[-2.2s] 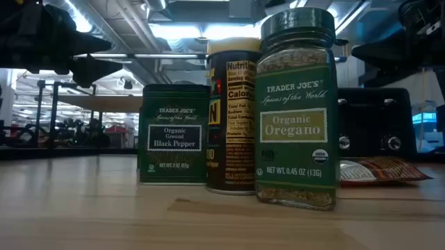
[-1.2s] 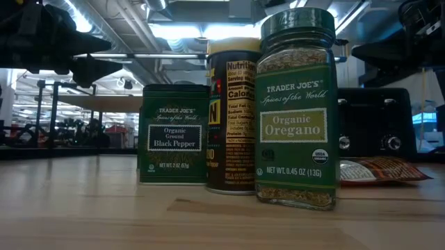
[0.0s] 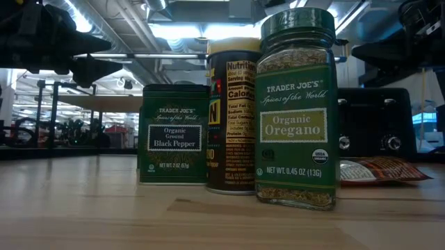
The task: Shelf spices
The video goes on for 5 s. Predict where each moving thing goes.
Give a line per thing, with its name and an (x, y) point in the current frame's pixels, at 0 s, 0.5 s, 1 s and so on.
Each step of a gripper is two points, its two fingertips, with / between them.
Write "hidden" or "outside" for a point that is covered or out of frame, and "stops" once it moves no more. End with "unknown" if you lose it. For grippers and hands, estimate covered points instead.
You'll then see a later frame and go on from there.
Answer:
robot's left gripper: (123, 69)/(112, 50) (123, 68)/(112, 50) (123, 68)/(112, 50) (123, 69)/(112, 50) (123, 69)/(112, 50) (123, 68)/(112, 50) (123, 56)/(111, 37) (147, 43)/(138, 25) (175, 56)/(166, 40) (180, 99)/(174, 91) (181, 113)/(176, 107)
robot's right gripper: (355, 49)/(355, 49) (355, 49)/(355, 49) (355, 49)/(355, 49) (355, 49)/(355, 49) (355, 49)/(355, 49) (355, 49)/(355, 49) (355, 49)/(355, 49) (352, 37)/(352, 37) (352, 39)/(352, 39) (352, 44)/(352, 44) (351, 48)/(351, 48)

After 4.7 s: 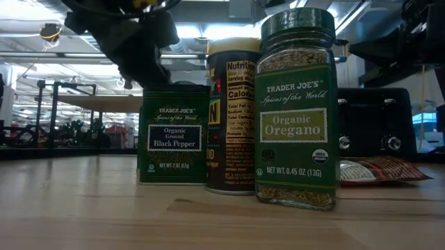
small white bottle: hidden hidden hidden hidden (191, 51) (180, 71) (177, 78) (177, 78) (176, 79) hidden hidden
robot's left gripper: (181, 108)/(175, 100) (181, 113)/(176, 108) (183, 99)/(180, 93) (192, 39)/(193, 31) (189, 37)/(196, 33) (177, 66)/(186, 63) (176, 69)/(185, 67) (174, 57)/(183, 56) (177, 59)/(179, 59) (177, 66)/(177, 65) (176, 66)/(178, 64)

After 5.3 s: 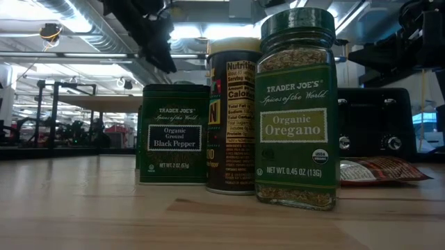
small white bottle: hidden hidden hidden hidden hidden hidden (190, 48) (200, 24) (199, 32) (212, 18) (226, 5)
robot's left gripper: (169, 74)/(175, 73) (165, 89)/(174, 88) (168, 91)/(176, 88) (167, 90)/(175, 88) (165, 97)/(170, 97) (166, 75)/(170, 74) (173, 54)/(172, 51) (185, 31)/(181, 25) (183, 31)/(178, 25) (187, 26)/(183, 19) (188, 24)/(183, 16)
robot's right gripper: (351, 54)/(351, 54) (351, 54)/(351, 54) (351, 54)/(351, 54) (351, 54)/(351, 54) (351, 53)/(351, 53) (354, 32)/(354, 32) outside/(323, 1) (231, 2)/(233, 5) (202, 12)/(204, 17) (201, 24)/(201, 30) (215, 13)/(214, 19)

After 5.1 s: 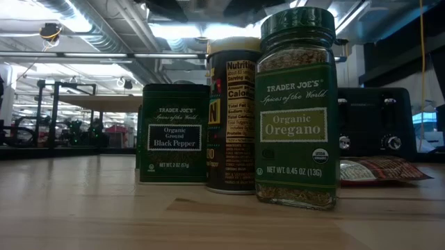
small white bottle: (229, 2) (233, 5) (237, 8) (239, 8) (240, 8) (221, 13) (180, 38) (136, 71) (121, 78) (123, 80) (126, 82)
robot's left gripper: (186, 20)/(181, 12) (206, 4)/(194, 5) outside outside outside outside (166, 36)/(173, 36) (124, 64)/(133, 63) (113, 74)/(124, 75) (118, 82)/(129, 82) (116, 84)/(130, 84)
robot's right gripper: (228, 6)/(225, 13) outside/(236, 17) outside/(233, 11) outside/(227, 9) outside/(227, 7) outside outside outside outside outside outside

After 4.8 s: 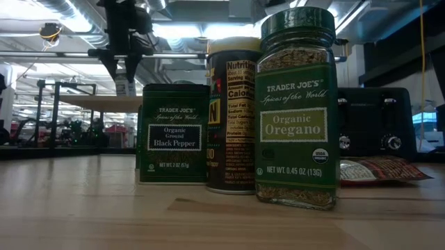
small white bottle: (125, 81) (127, 82) (128, 83) (129, 84) (129, 84) (129, 84) (127, 84) (124, 85) (121, 85) (116, 85) (115, 85)
robot's left gripper: (117, 83)/(130, 83) (119, 83)/(132, 83) (124, 61)/(137, 60) (159, 64)/(168, 64) (154, 87)/(162, 91) (143, 88)/(151, 93) (138, 87)/(146, 92) (141, 87)/(149, 92) (136, 88)/(144, 94) (139, 86)/(147, 92) (131, 87)/(139, 94)
robot's right gripper: outside outside outside outside outside/(262, 1) stops

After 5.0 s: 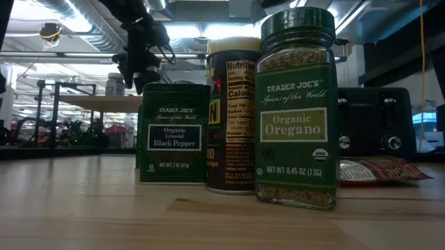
small white bottle: (115, 85) (108, 84) stops
robot's left gripper: (131, 87)/(139, 94) (127, 90)/(136, 95) (139, 87)/(145, 91) (122, 90)/(129, 95) (117, 90)/(124, 96) (118, 90)/(126, 96) (118, 91)/(126, 97) (134, 79)/(143, 84) (174, 38)/(181, 36) (182, 20)/(186, 14) (185, 7)/outside
robot's right gripper: outside/(263, 1) outside/(263, 1) outside/(262, 1) outside/(263, 1) outside/(263, 1) outside/(263, 1) outside/(263, 1) outside/(263, 1) outside/(267, 4) outside/(248, 9) outside

